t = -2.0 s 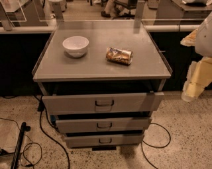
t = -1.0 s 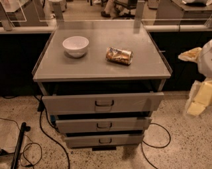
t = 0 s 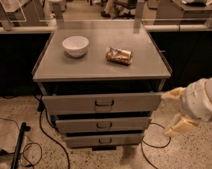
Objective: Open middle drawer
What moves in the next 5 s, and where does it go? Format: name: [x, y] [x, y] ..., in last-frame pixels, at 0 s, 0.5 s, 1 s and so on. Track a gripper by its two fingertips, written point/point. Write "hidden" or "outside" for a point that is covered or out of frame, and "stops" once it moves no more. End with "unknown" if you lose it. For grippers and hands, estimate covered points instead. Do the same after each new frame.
white gripper with yellow fingers: [162, 97]/[166, 134] [157, 113]/[158, 125] [155, 119]/[156, 123] [146, 130]/[147, 133] [140, 137]/[141, 140] [143, 113]/[139, 145] [144, 105]/[139, 147] [138, 113]/[133, 152] [135, 117]/[130, 154] [134, 119]/[129, 153] [132, 118]/[127, 151]

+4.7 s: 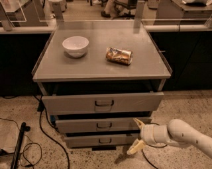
gray drawer with black handle: [104, 123] [104, 123] [104, 123] [104, 123] [104, 123] [104, 123] [104, 124] [103, 126] [103, 128] [103, 130] [103, 131]
white gripper with yellow fingers: [134, 119]/[128, 153] [131, 117]/[126, 150] [129, 115]/[124, 147] [127, 113]/[122, 144] [127, 113]/[122, 143] [127, 113]/[121, 141] [125, 116]/[121, 133] [123, 121]/[121, 128] [124, 124]/[122, 131] [124, 126]/[123, 133] [124, 129]/[123, 135]

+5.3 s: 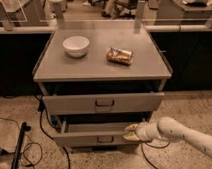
gray drawer with black handle: [103, 132] [103, 132] [103, 132] [104, 133] [103, 139] [103, 139] [103, 138] [103, 138] [103, 138] [103, 138] [103, 140]
white gripper with yellow fingers: [125, 130]/[124, 136] [125, 129]/[124, 136] [126, 129]/[125, 137] [128, 130]/[127, 139] [130, 142]/[129, 149] [130, 141]/[129, 148] [130, 141]/[129, 148] [131, 136]/[129, 148] [135, 129]/[130, 157] [134, 135]/[131, 150] [134, 142]/[132, 151]

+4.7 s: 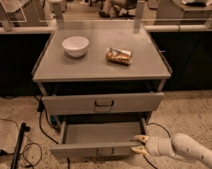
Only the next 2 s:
white gripper with yellow fingers: [133, 138]/[132, 148] [134, 144]/[133, 152] [134, 147]/[133, 154] [135, 145]/[134, 154] [137, 140]/[134, 154]

